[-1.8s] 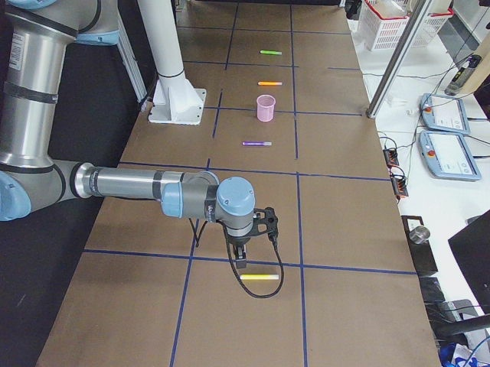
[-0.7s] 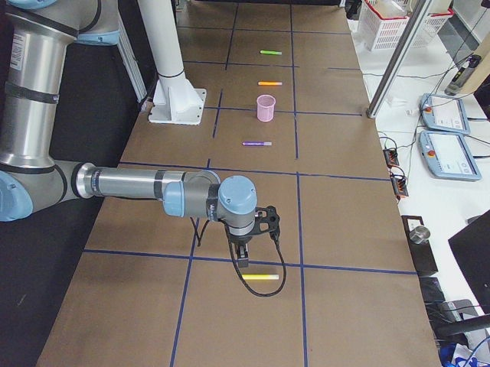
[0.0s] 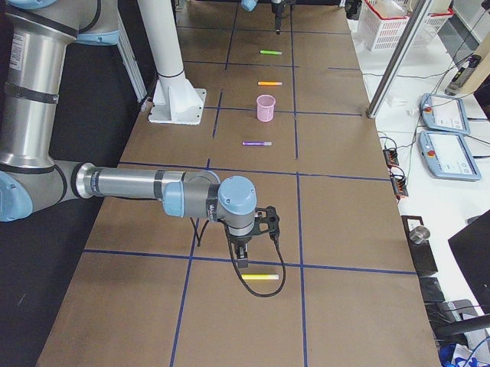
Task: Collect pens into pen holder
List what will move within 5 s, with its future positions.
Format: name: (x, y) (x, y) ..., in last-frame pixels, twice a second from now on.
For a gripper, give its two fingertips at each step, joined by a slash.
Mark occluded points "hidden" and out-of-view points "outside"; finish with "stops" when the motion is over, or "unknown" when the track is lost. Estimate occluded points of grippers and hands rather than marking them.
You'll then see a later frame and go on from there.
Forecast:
green pen: (271, 53) (271, 53) (271, 53) (271, 53) (271, 53) (276, 49) (284, 43) (290, 44) (289, 59) (282, 68) (274, 86)
robot's left gripper: (280, 26)/(278, 33) (275, 46)/(273, 54) (274, 52)/(273, 59) (274, 54)/(273, 58) (274, 54)/(273, 58) (276, 53)/(275, 55) (288, 44)/(288, 45) (297, 46)/(297, 47) (292, 62)/(292, 62) (281, 77)/(282, 78) (276, 90)/(276, 91)

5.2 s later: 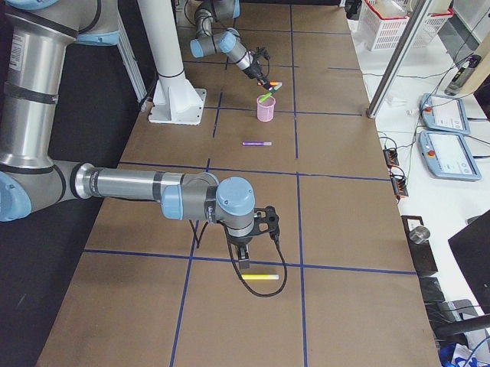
green pen: (270, 93) (270, 96) (268, 103) stops
robot's left gripper: (273, 92)/(274, 94) (272, 95)/(273, 96) (270, 90)/(272, 97) (273, 81)/(273, 91) (276, 62)/(272, 71) (276, 53)/(269, 61) stops
robot's right gripper: (240, 235)/(244, 262) (240, 235)/(244, 262) (240, 235)/(244, 262) (241, 235)/(245, 262) (241, 248)/(243, 276) (255, 265)/(256, 288) (264, 269)/(265, 288) (264, 268)/(266, 286) (264, 271)/(265, 281) (264, 270)/(265, 280) (267, 268)/(268, 273)

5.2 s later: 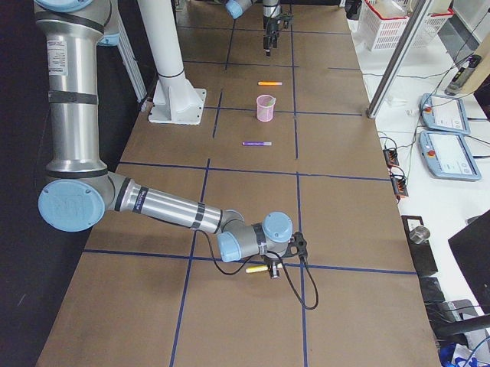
yellow pen: (265, 268) (278, 218) (291, 169) (304, 119) (293, 111) (282, 103) (273, 99) (269, 105) stops
robot's left gripper: (274, 50)/(268, 58) (274, 50)/(268, 58) (274, 51)/(268, 59) (273, 53)/(267, 60) (273, 53)/(267, 61) (273, 53)/(267, 61) (273, 53)/(267, 61) (272, 53)/(267, 61) (272, 53)/(267, 61) (267, 59)/(265, 67) (267, 71)/(266, 81)
robot's right gripper: (275, 256)/(276, 261) (298, 199)/(299, 203) (312, 142)/(313, 146) (307, 114)/(307, 118) (291, 97)/(291, 100) (281, 93)/(280, 96) (275, 96)/(275, 99) (273, 96)/(273, 100) (273, 89)/(271, 104) (280, 95)/(278, 109) (288, 113)/(289, 127)

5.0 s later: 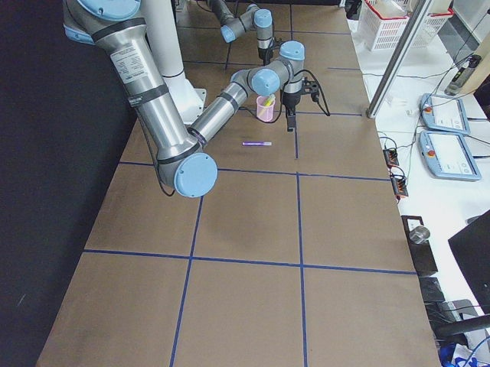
robot's left gripper: (267, 72)/(266, 81) (268, 77)/(268, 87) (270, 81)/(270, 90) (272, 84)/(272, 89) (273, 85)/(273, 87) (280, 80)/(280, 82) (292, 66)/(293, 68) (285, 69)/(285, 71) (277, 80)/(276, 82) (277, 88)/(276, 90) (278, 92)/(277, 94)

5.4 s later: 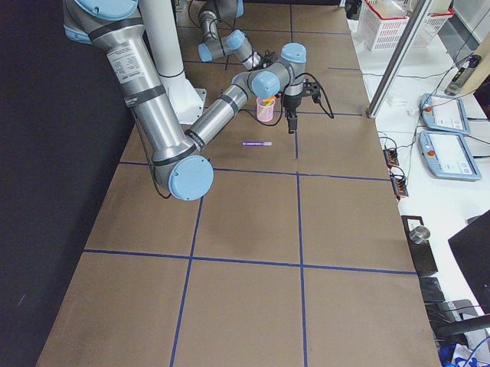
purple pen: (257, 144) (257, 144) (257, 144) (257, 144) (257, 144) (257, 144) (257, 144) (258, 142) (261, 137) (264, 132) (269, 123)
robot's left gripper: (279, 97)/(278, 99) (277, 99)/(276, 101) (276, 98)/(273, 103) (274, 91)/(267, 101) (277, 83)/(271, 93) (281, 68)/(276, 76) (282, 64)/(277, 72) stops
robot's right gripper: (287, 118)/(291, 133) (287, 119)/(291, 134) (287, 118)/(291, 134) (287, 118)/(290, 134) (281, 117)/(283, 132) (269, 124)/(270, 138) (264, 135)/(264, 148) (260, 141)/(260, 151) (258, 142)/(259, 149) (258, 143)/(258, 146) (273, 121)/(273, 124)

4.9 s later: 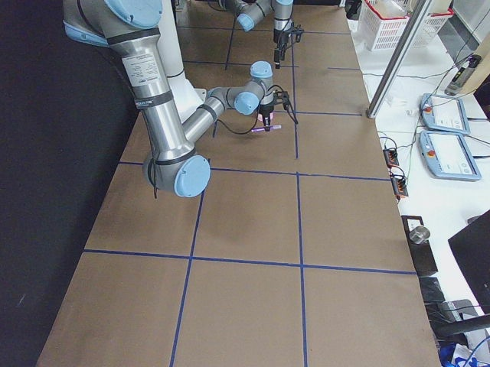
purple pen: (266, 128) (276, 108) (282, 94) (278, 92) (274, 91) (270, 96) (267, 103) stops
robot's left gripper: (281, 63)/(277, 71) (280, 65)/(276, 73) (279, 66)/(275, 74) (279, 66)/(275, 75) (279, 67)/(275, 75) (279, 66)/(275, 75) (279, 66)/(275, 74) (279, 66)/(275, 74) (282, 60)/(278, 68) (290, 42)/(285, 50) (297, 13)/(291, 20)
robot's right gripper: (267, 129)/(267, 132) (285, 105)/(285, 107) (284, 91)/(283, 94) (280, 87)/(280, 90) (275, 90)/(274, 93) (274, 93)/(274, 96) (274, 90)/(272, 98) (274, 84)/(271, 98) (275, 90)/(273, 104) (285, 112)/(288, 127) (287, 163)/(296, 182)

